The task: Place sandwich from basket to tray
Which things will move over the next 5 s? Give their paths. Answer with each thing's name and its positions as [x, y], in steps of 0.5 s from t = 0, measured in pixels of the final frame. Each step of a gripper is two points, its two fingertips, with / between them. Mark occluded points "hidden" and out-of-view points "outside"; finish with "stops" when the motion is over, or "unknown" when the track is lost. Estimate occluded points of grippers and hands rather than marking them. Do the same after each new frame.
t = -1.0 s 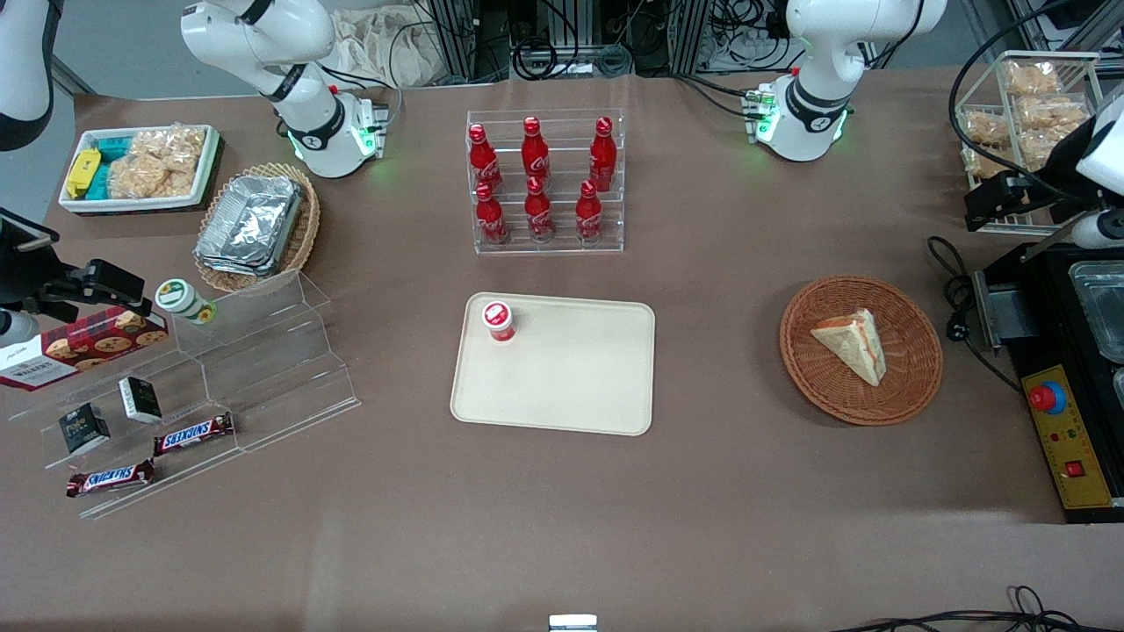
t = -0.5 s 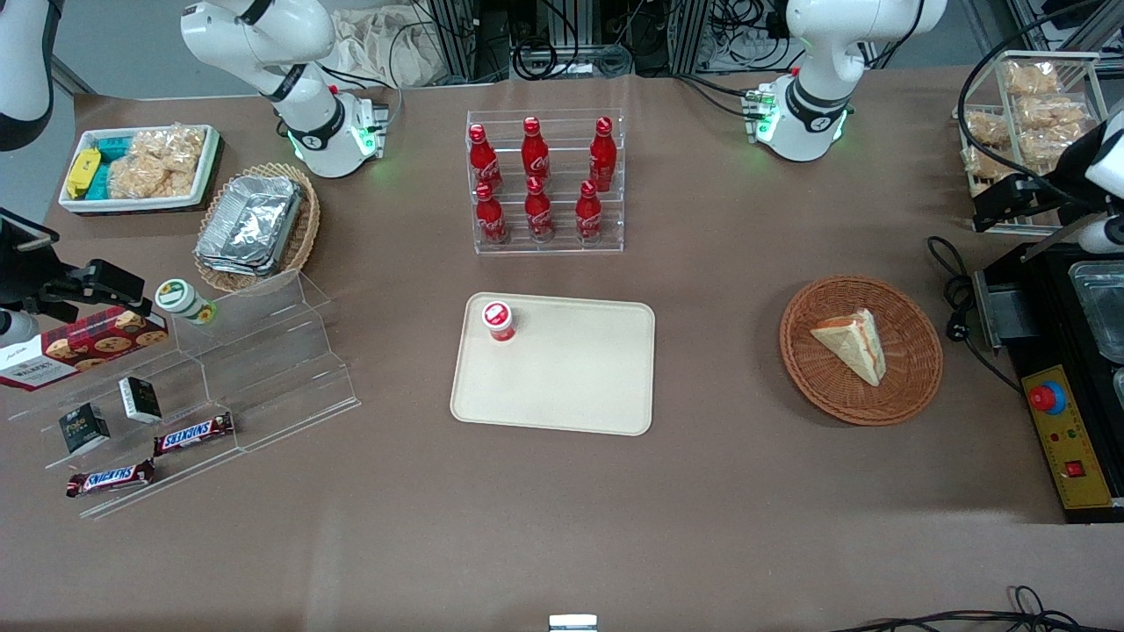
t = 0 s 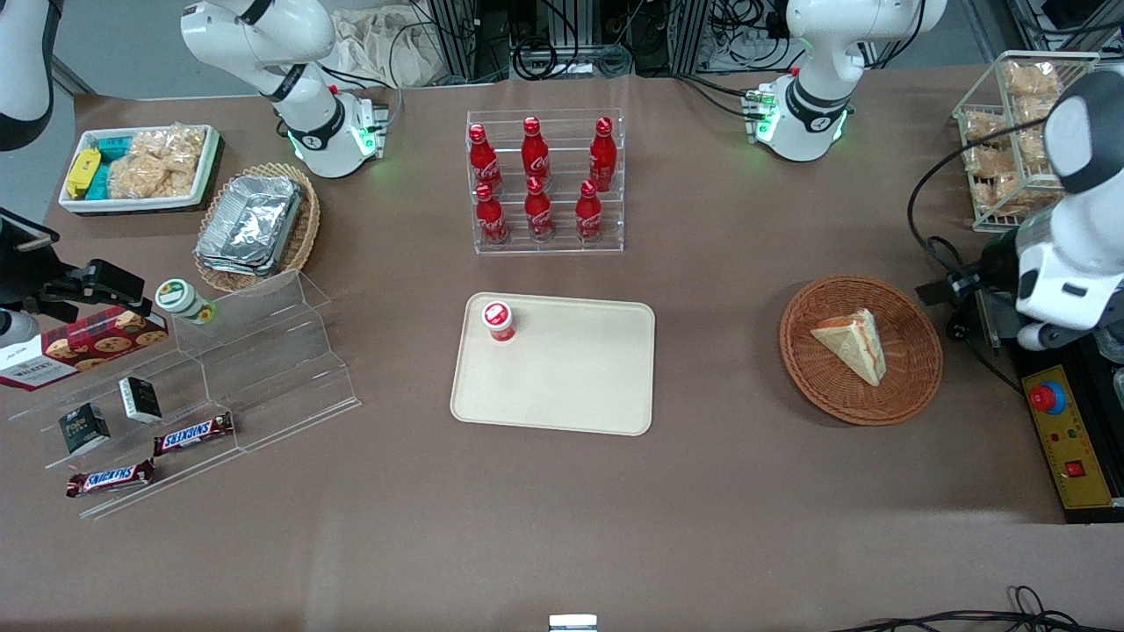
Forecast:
wrapped triangular sandwich: [854, 342] [854, 342] [854, 342] [865, 325] [884, 294] [903, 263] [810, 228] [708, 207] hidden hidden [611, 374]
gripper: [928, 303]/[982, 277] [883, 345]/[920, 315] [862, 362]/[894, 333] [859, 359]/[880, 338] [882, 363]/[888, 356] [935, 308]/[942, 302] [828, 204]/[837, 200] [645, 254]/[654, 252] [614, 357]/[622, 355] [610, 380]/[624, 376] [607, 389]/[651, 364]

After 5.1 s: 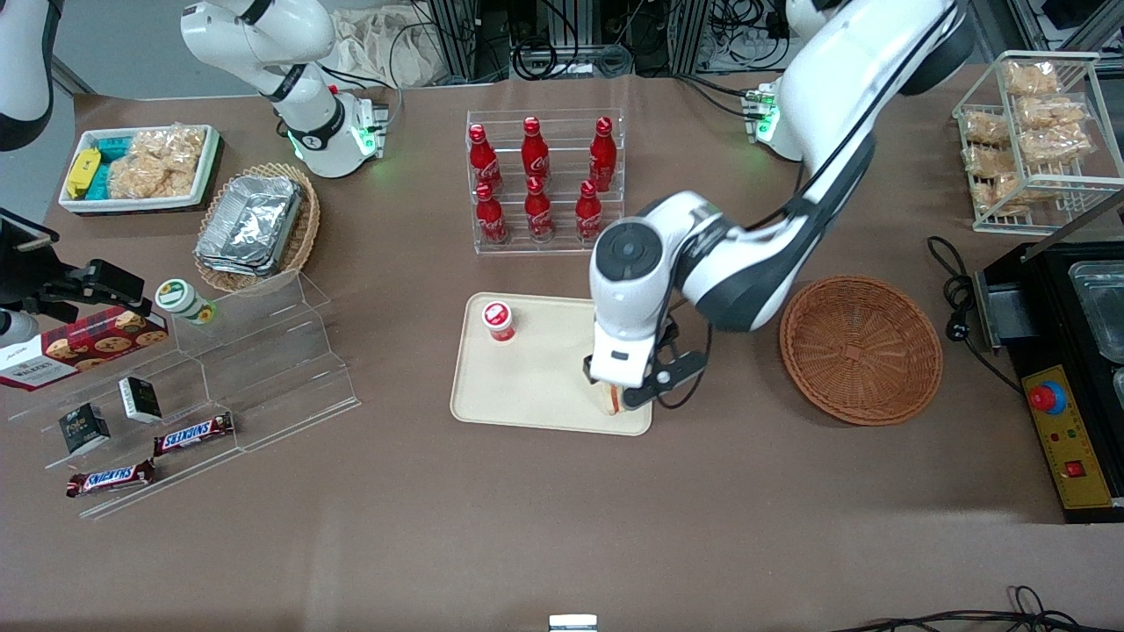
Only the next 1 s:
gripper: [614, 387]/[660, 359] [716, 349]/[765, 309] [846, 302]/[908, 273]

